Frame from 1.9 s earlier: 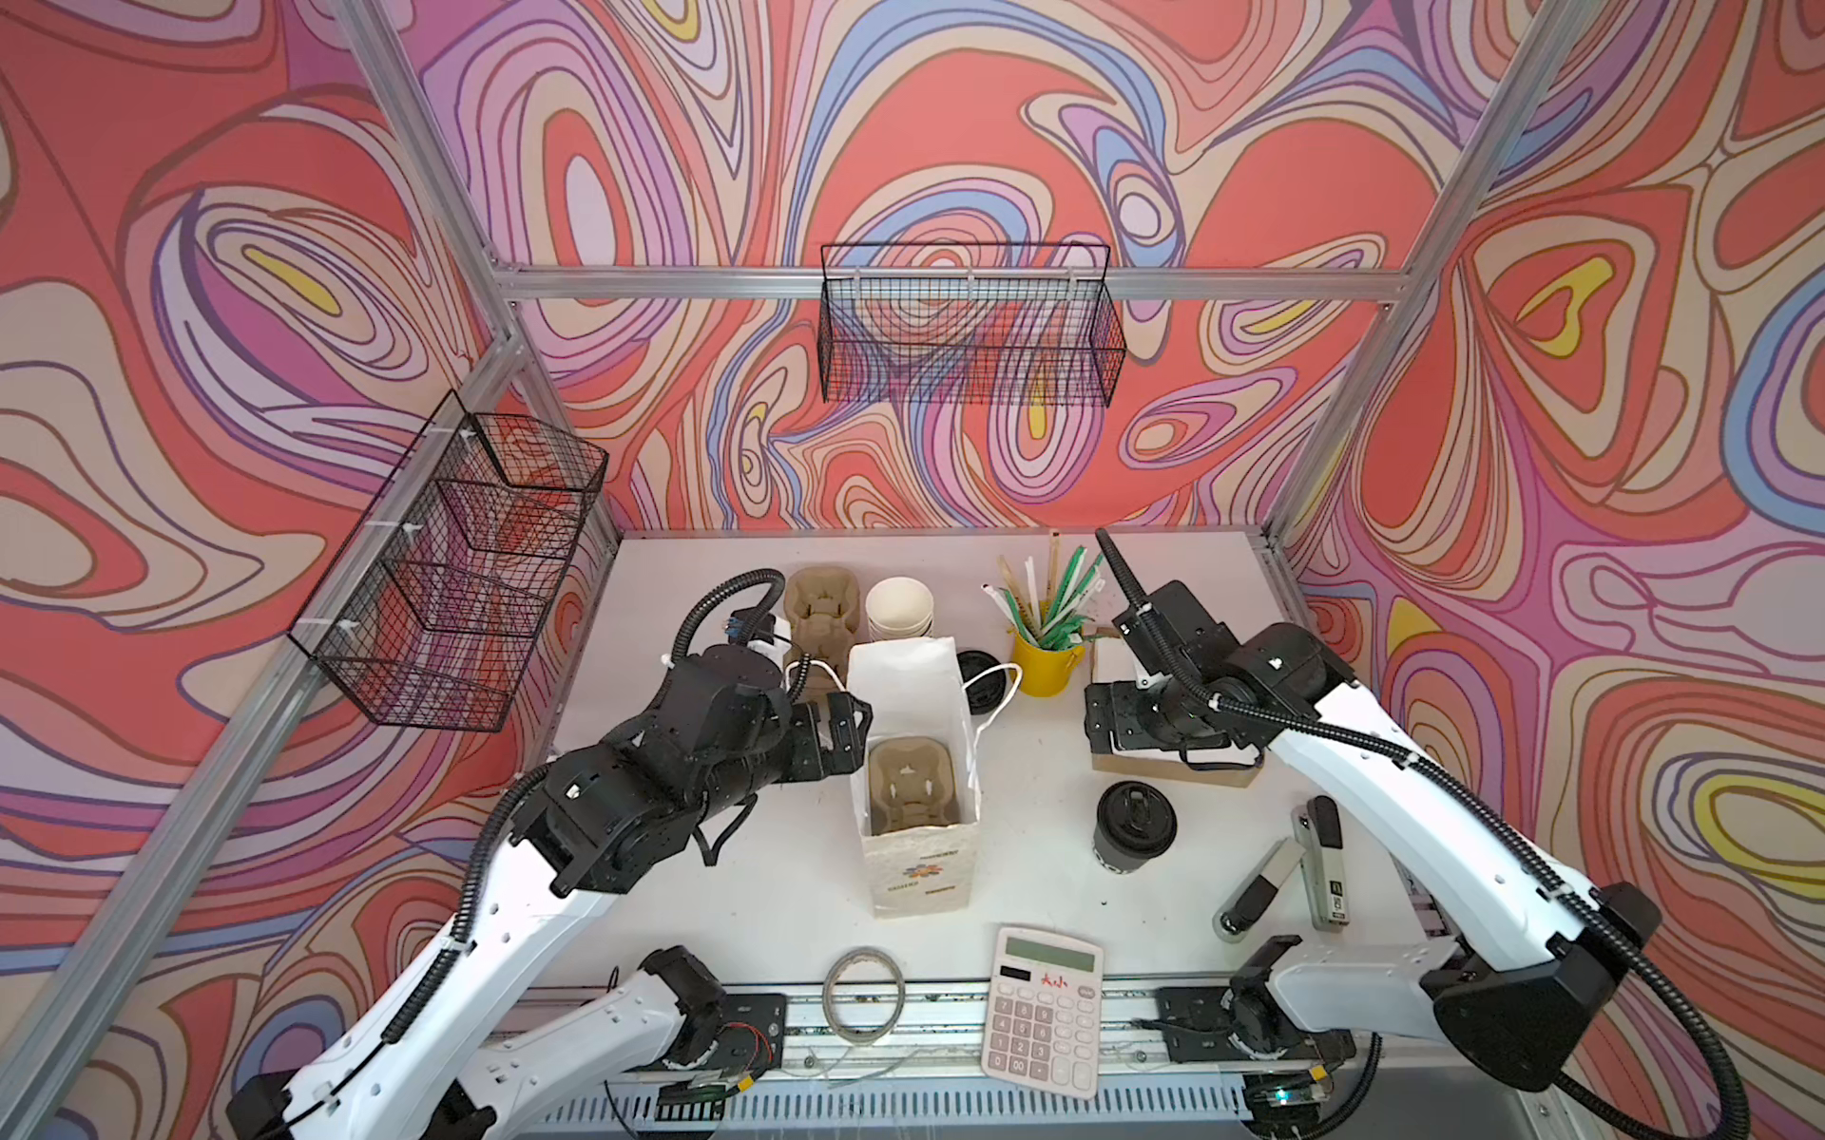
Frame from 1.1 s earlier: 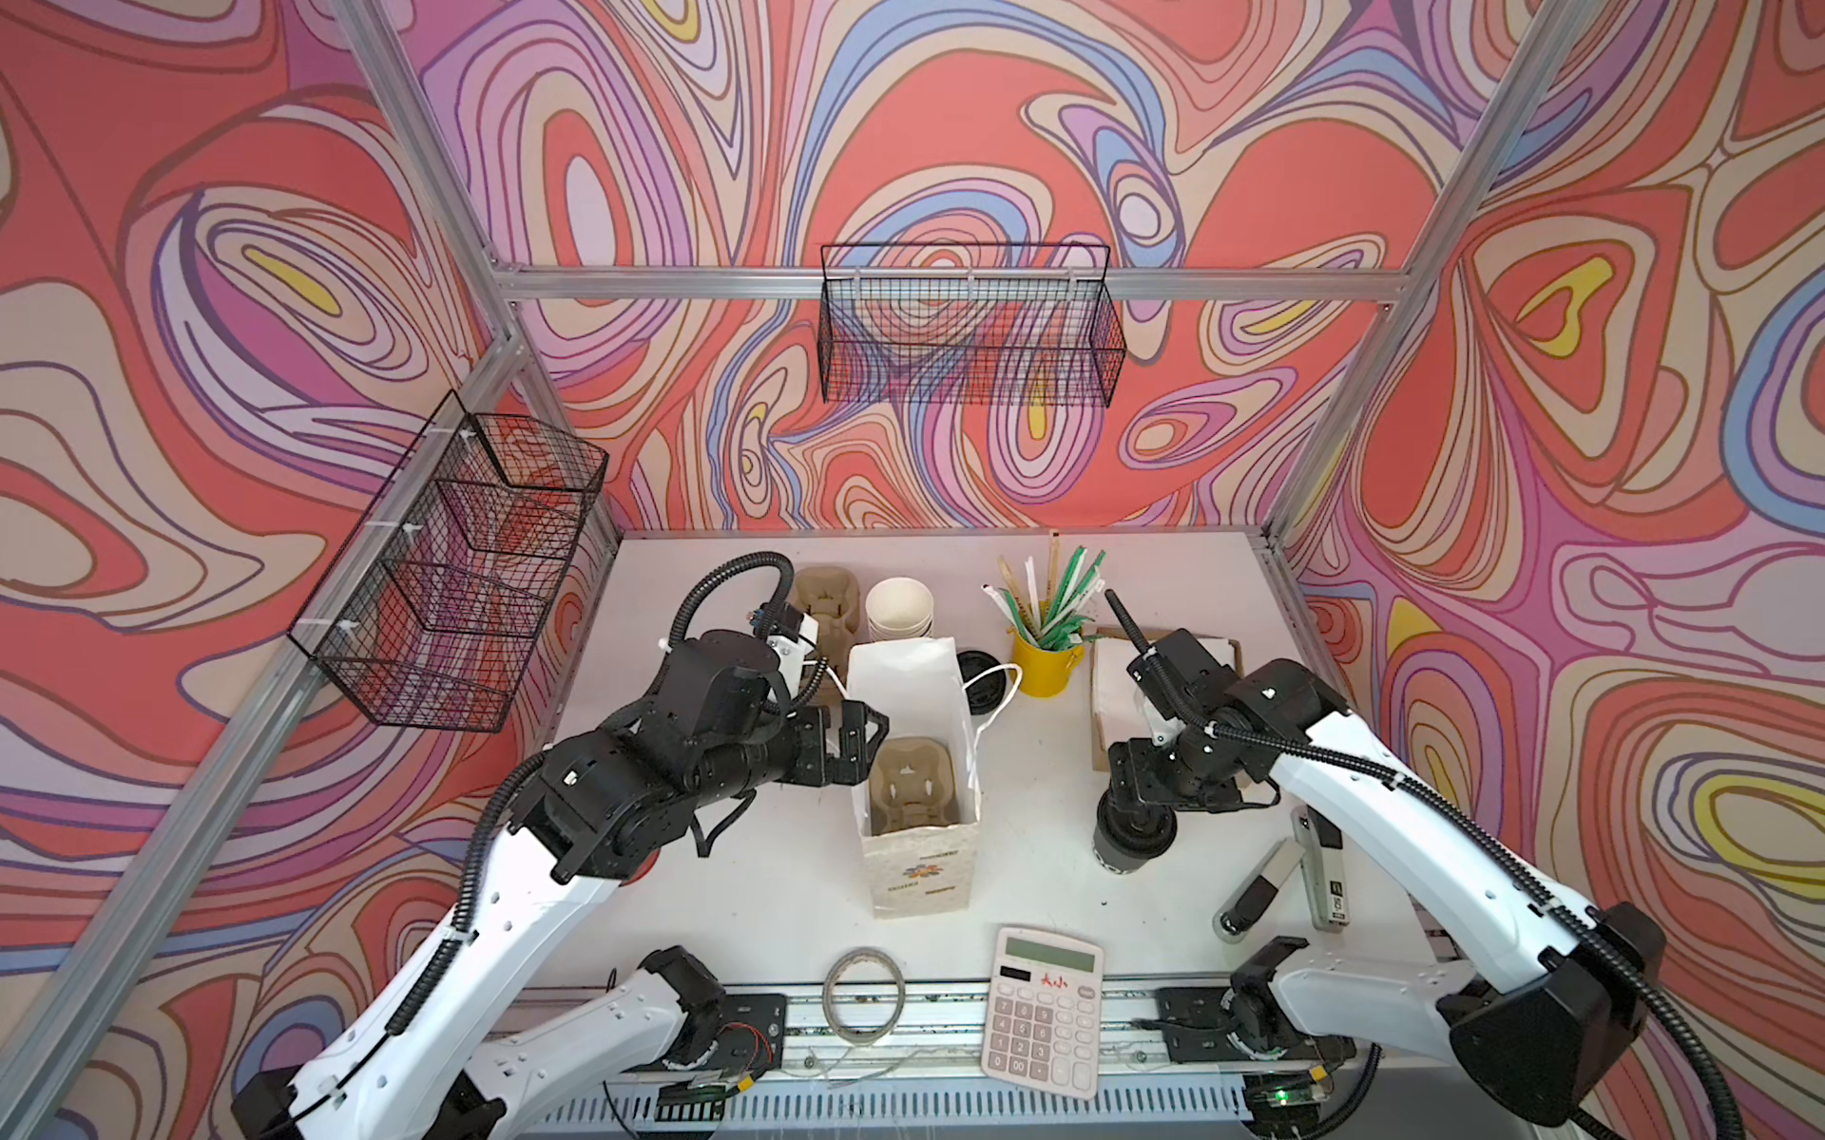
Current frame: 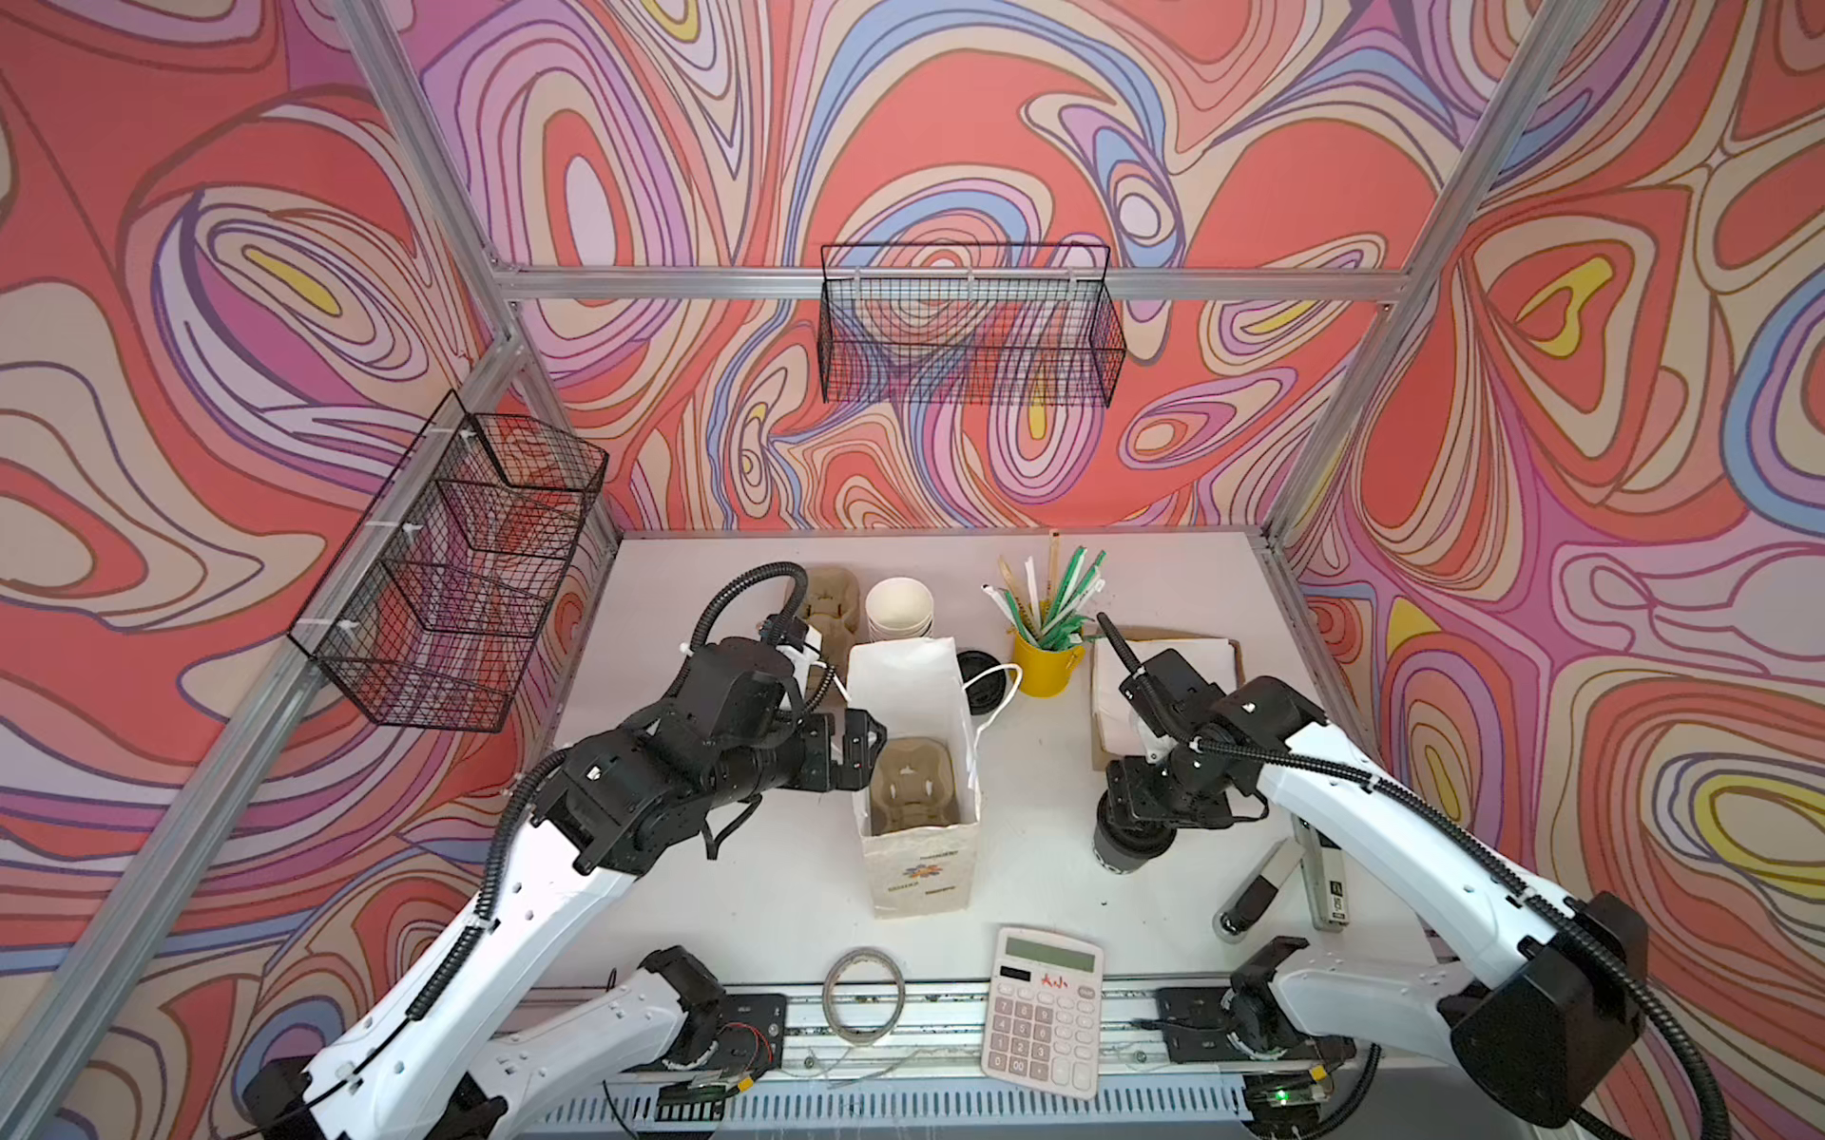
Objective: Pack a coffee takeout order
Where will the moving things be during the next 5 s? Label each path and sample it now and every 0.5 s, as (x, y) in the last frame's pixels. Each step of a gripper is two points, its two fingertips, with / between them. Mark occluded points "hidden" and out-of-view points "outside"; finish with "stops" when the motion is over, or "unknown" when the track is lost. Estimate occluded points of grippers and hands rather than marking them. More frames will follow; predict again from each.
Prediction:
black lidded coffee cup: (1132, 826) (1130, 826) (1128, 826) (1130, 828) (1132, 829) (1125, 829) (1123, 829) (1119, 825) (1088, 798) (1074, 788) (1072, 787)
robot's right gripper: (1111, 816)/(1172, 818) (1112, 813)/(1170, 814) (1106, 813)/(1164, 813) (1104, 820)/(1166, 821) (1109, 822)/(1169, 822) (1098, 826)/(1156, 819) (1096, 828)/(1154, 818) (1092, 824)/(1147, 814) (1065, 797)/(1118, 786) (1051, 787)/(1105, 773) (1045, 784)/(1099, 768)

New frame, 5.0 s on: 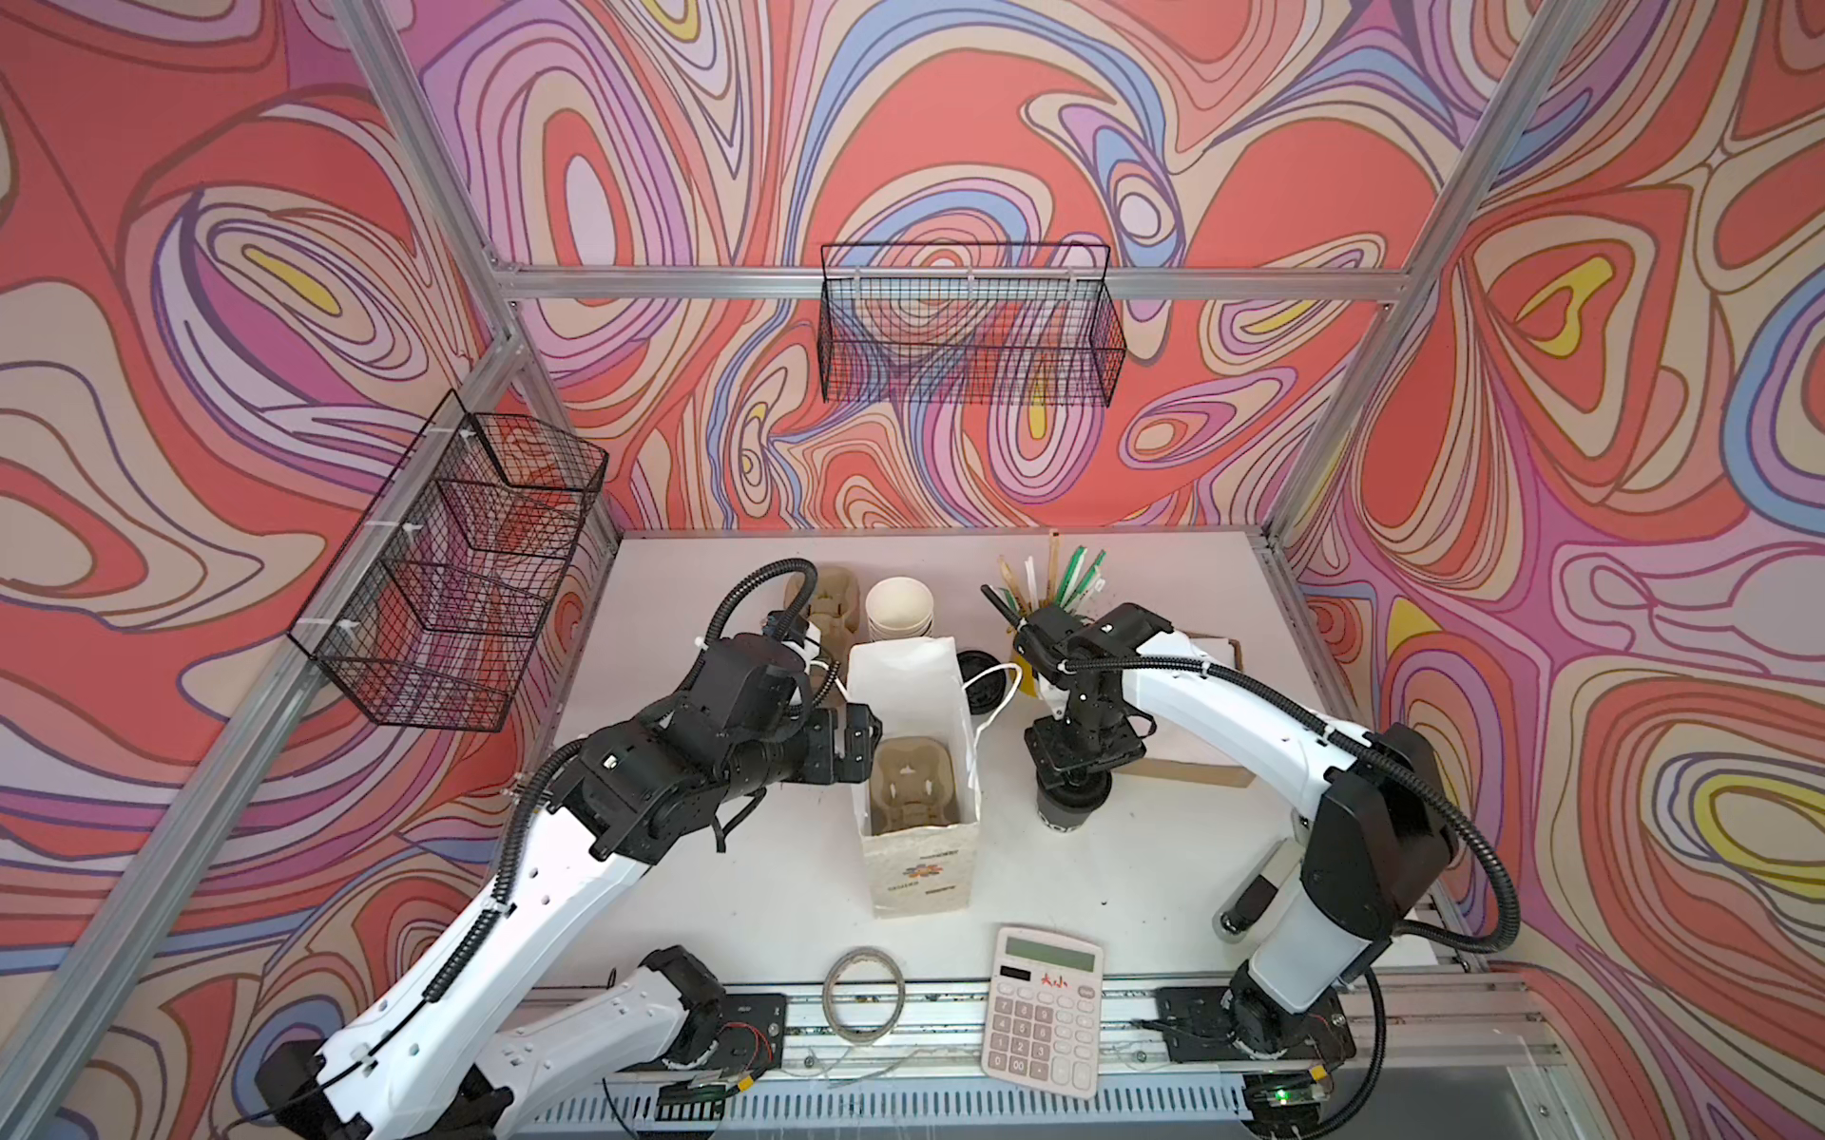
robot's left gripper: (798, 725)/(880, 728) (798, 725)/(880, 728) (798, 725)/(880, 728) (798, 725)/(879, 728) (797, 725)/(879, 728) (796, 724)/(878, 727) (794, 721)/(875, 724) (787, 679)/(872, 684) (831, 618)/(909, 637) (861, 606)/(923, 653) (882, 620)/(922, 662)

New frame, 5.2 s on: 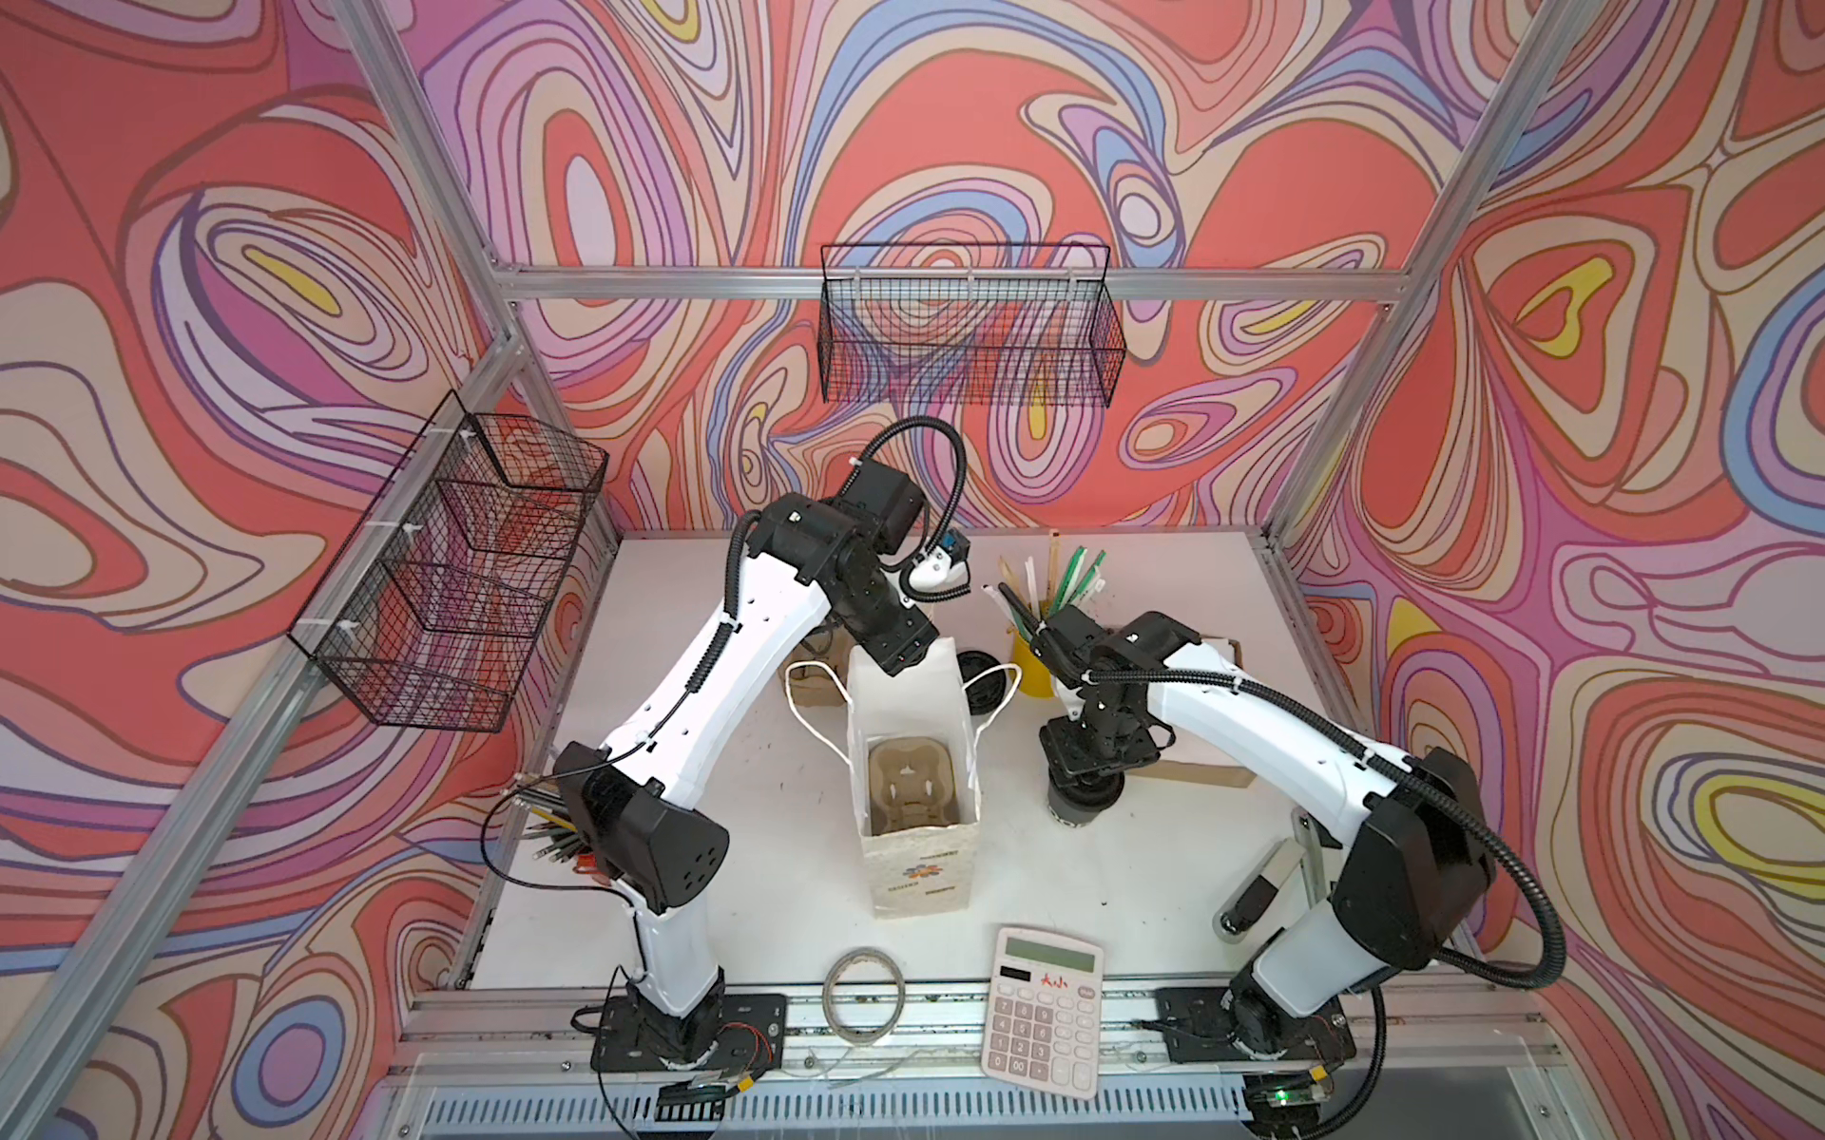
white paper bag with cup carrier: (915, 781) (915, 772) (960, 748) (974, 724) (992, 710) (986, 691) (966, 670) (1005, 715) (1012, 728) (1018, 750) (1022, 757)
black lidded coffee cup: (1084, 781) (1089, 789) (1107, 789) (1116, 785) (1128, 785) (1138, 789) (1138, 791) (1143, 802) (1148, 813) (1157, 834) (1162, 849)
robot's left gripper: (887, 622)/(922, 660) (915, 642)/(922, 650) (952, 641)/(953, 643) (947, 609)/(948, 610) (967, 597)/(968, 598) (974, 573)/(975, 575) (979, 545)/(980, 546) (993, 597)/(994, 599) (999, 610)/(1000, 612) (1027, 631)/(1029, 633) (1050, 651)/(1052, 653)
robot's right gripper: (1058, 780)/(1111, 767) (1065, 786)/(1119, 772) (1083, 787)/(1139, 773) (1091, 784)/(1146, 771) (1102, 781)/(1159, 770) (1111, 785)/(1169, 775) (1111, 785)/(1169, 775) (1115, 790)/(1172, 782) (1126, 809)/(1185, 803) (1134, 820)/(1193, 814) (1142, 842)/(1200, 837)

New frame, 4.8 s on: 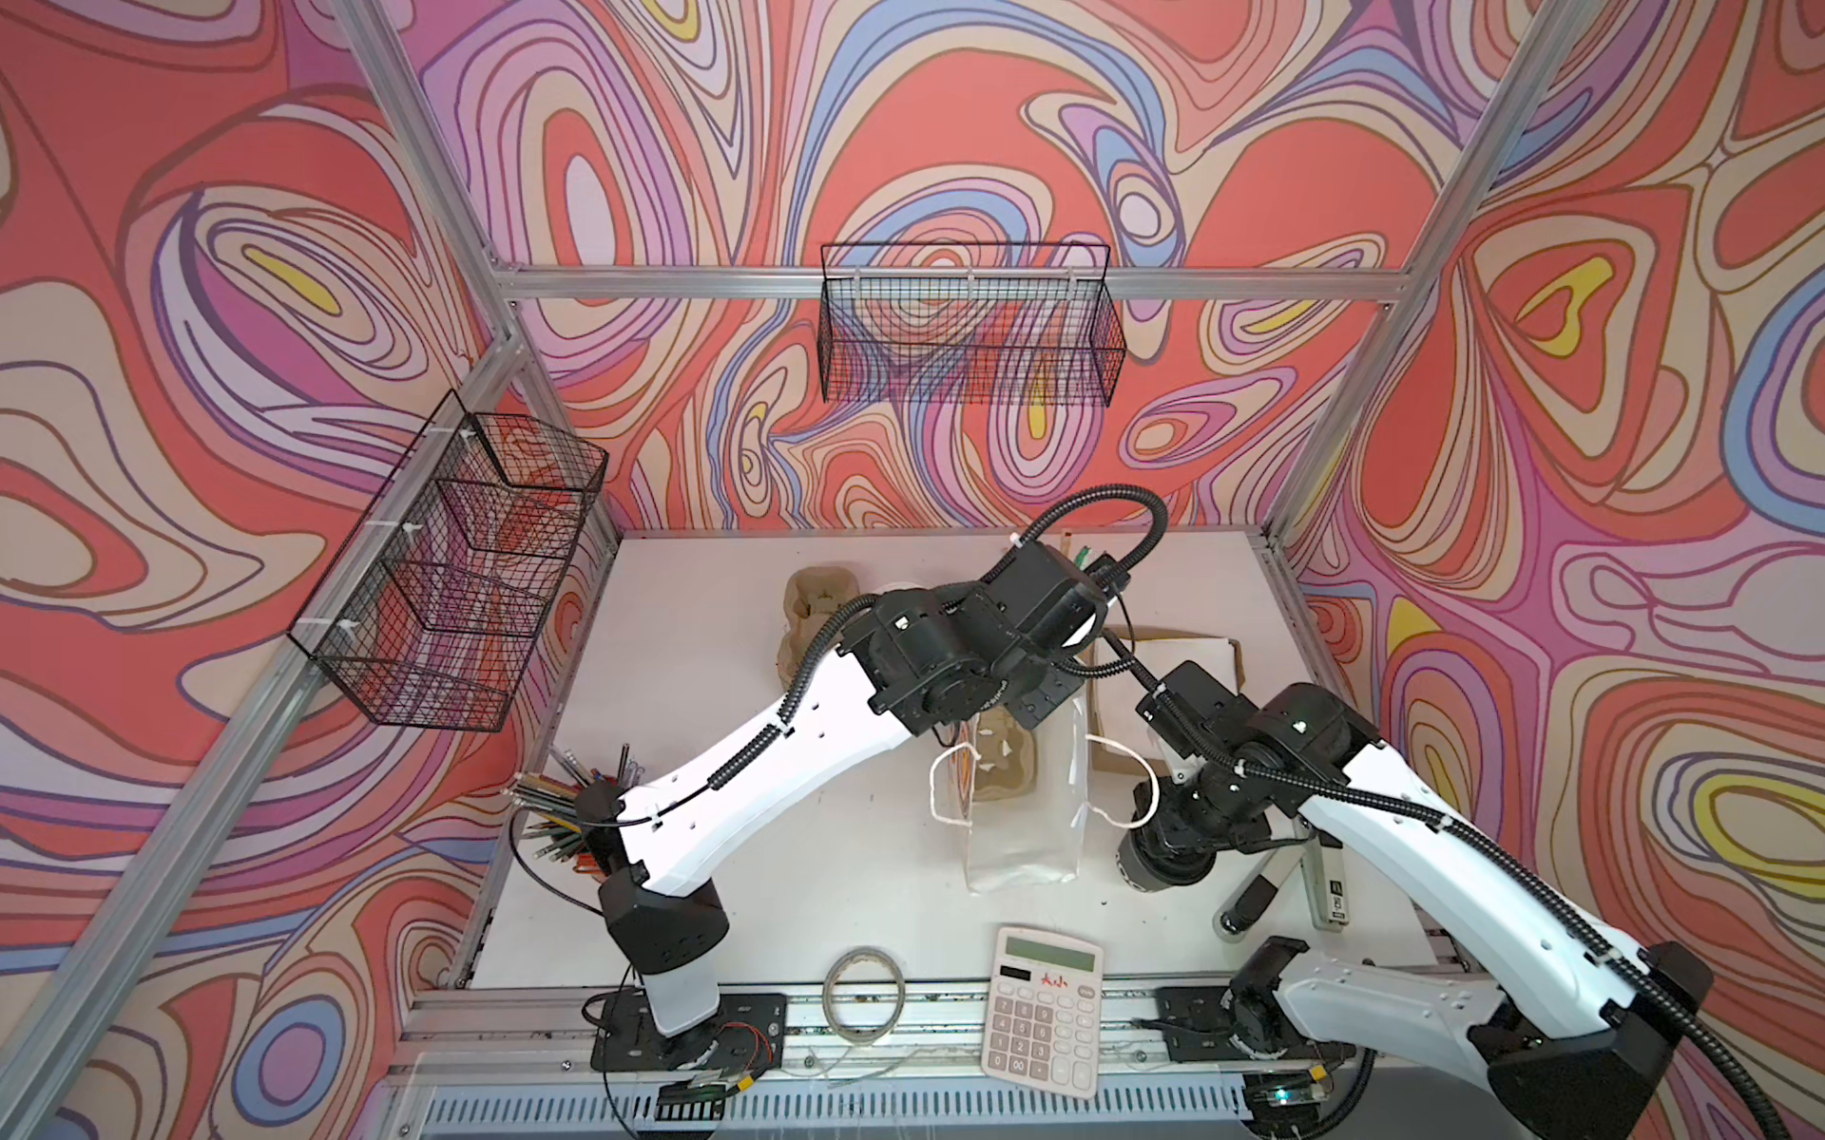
white paper bag with cup carrier: (1024, 767) (1017, 737) (1023, 696) (1021, 675) (1014, 665) (1006, 656) (1006, 655) (1012, 686) (1006, 684) (995, 659) (992, 678)
black lidded coffee cup: (1163, 849) (1159, 849) (1154, 846) (1144, 843) (1131, 842) (1119, 841) (1107, 837) (1098, 837) (1085, 836) stops
robot's left gripper: (1045, 654)/(1047, 656) (1032, 613)/(1033, 615) (1051, 573)/(1053, 575) (1038, 546)/(1039, 548) (1041, 572)/(1042, 573) (1004, 531)/(1006, 533) (1008, 516)/(1009, 517) (1026, 558)/(1027, 559) (1007, 548)/(1009, 550) (1007, 524)/(1008, 525) (1021, 564)/(1023, 566)
robot's right gripper: (1143, 841)/(1202, 836) (1140, 843)/(1198, 837) (1131, 838)/(1188, 829) (1130, 832)/(1187, 824) (1128, 852)/(1185, 843) (1103, 847)/(1159, 836) (1085, 831)/(1140, 820) (1077, 837)/(1131, 824) (1068, 838)/(1122, 824) (1048, 827)/(1101, 813) (1055, 843)/(1108, 829)

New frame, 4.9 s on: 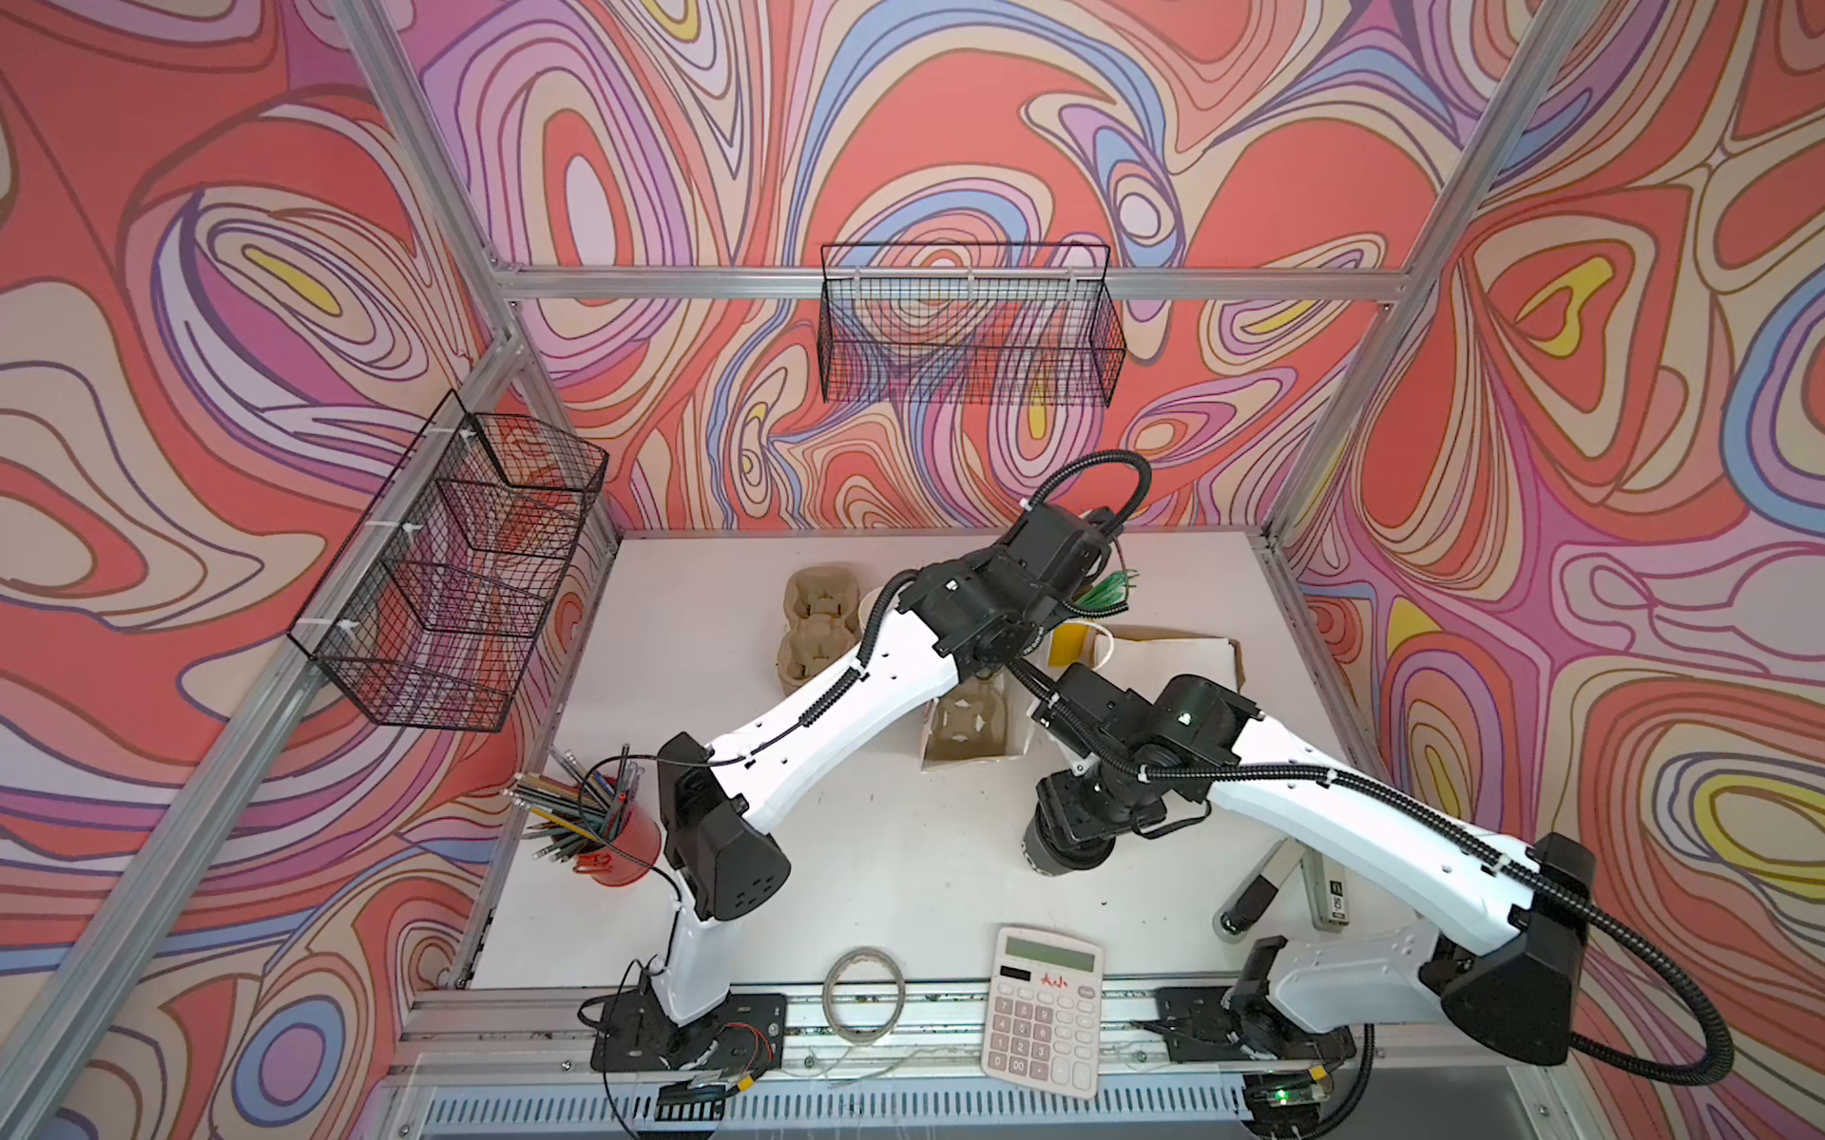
white paper bag with cup carrier: (987, 678) (1007, 675) (1017, 675) (1033, 679) (1053, 692) (1065, 708) (1070, 717) (1063, 723) (1056, 730) (1067, 736) (1069, 738)
black lidded coffee cup: (1069, 832) (1089, 841) (1075, 853) (1069, 870) (1079, 881) (1098, 873) (1116, 863) (1118, 861) (1113, 854) (1106, 838) (1098, 824)
robot's left gripper: (1022, 567)/(1023, 569) (1001, 542)/(1003, 544) (1003, 537)/(1005, 538) (1004, 555)/(1006, 557) (1031, 603)/(1033, 604) (1044, 615)/(1045, 617) (1066, 626)/(1068, 628) (1079, 641)/(1081, 643) (1087, 665)/(1090, 667) stops
robot's right gripper: (1047, 832)/(1100, 818) (1074, 840)/(1128, 827) (1046, 848)/(1100, 829) (1042, 872)/(1094, 852) (1054, 879)/(1106, 861) (1077, 874)/(1132, 857) (1097, 864)/(1153, 847) (1103, 859)/(1160, 844) (1102, 859)/(1159, 843) (1089, 832)/(1147, 817) (1084, 823)/(1143, 808)

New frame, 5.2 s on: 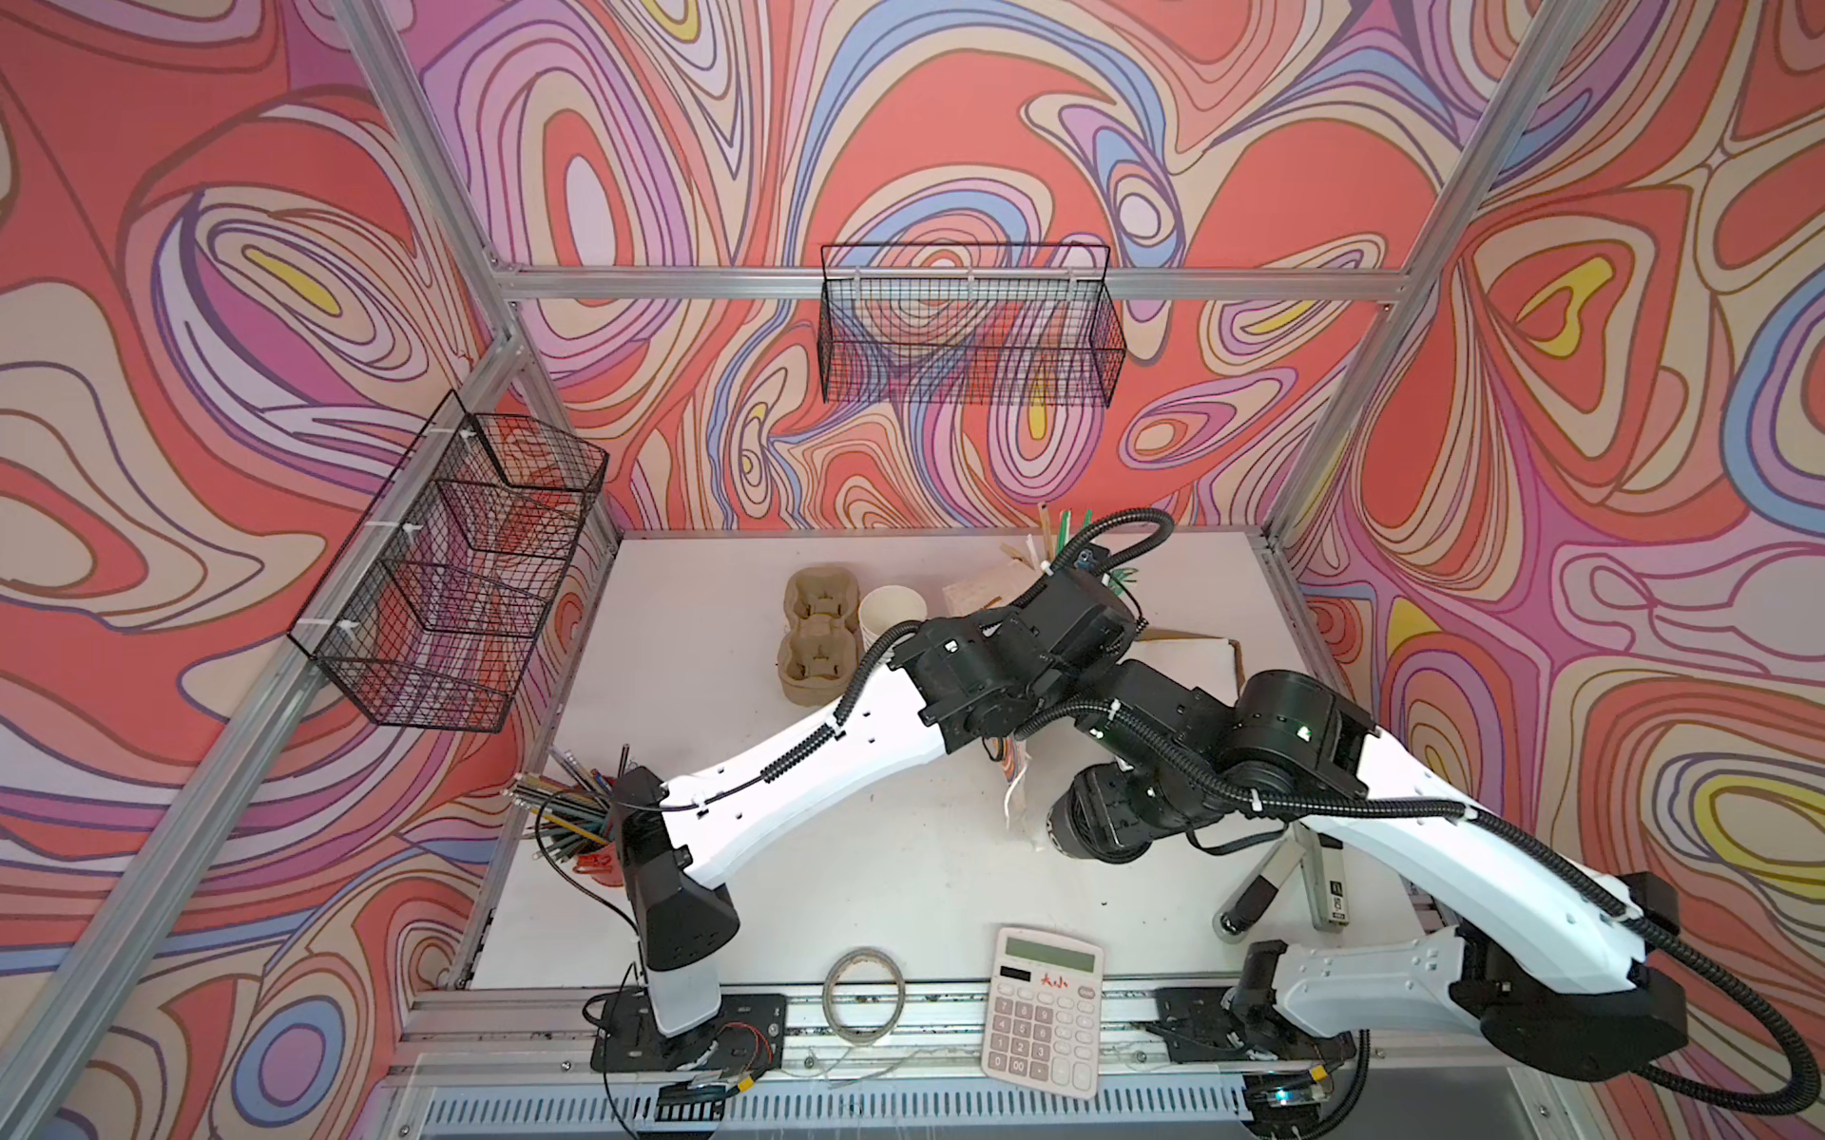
white paper bag with cup carrier: (1069, 738) (1073, 742) (1077, 753) (1080, 770) (1084, 787) (1081, 789) (1078, 792) (1073, 795) (1068, 798) (1064, 801) (1042, 794)
black lidded coffee cup: (1095, 818) (1090, 807) (1084, 796) (1085, 798) (1086, 801) (1084, 805) (1081, 809) (1082, 808) (1083, 807) (1084, 807) (1062, 799)
robot's left gripper: (1078, 655)/(1080, 656) (1078, 650)/(1081, 651) (1063, 648)/(1065, 649) (1050, 666)/(1052, 666) (1048, 681)/(1051, 682) (999, 693)/(1002, 694) (1025, 668)/(1027, 668) (983, 647)/(1026, 663) (944, 652)/(1003, 676) (961, 671)/(992, 683) (977, 674)/(979, 675)
robot's right gripper: (1081, 818)/(1139, 803) (1076, 803)/(1135, 789) (1069, 790)/(1128, 774) (1068, 800)/(1123, 777) stops

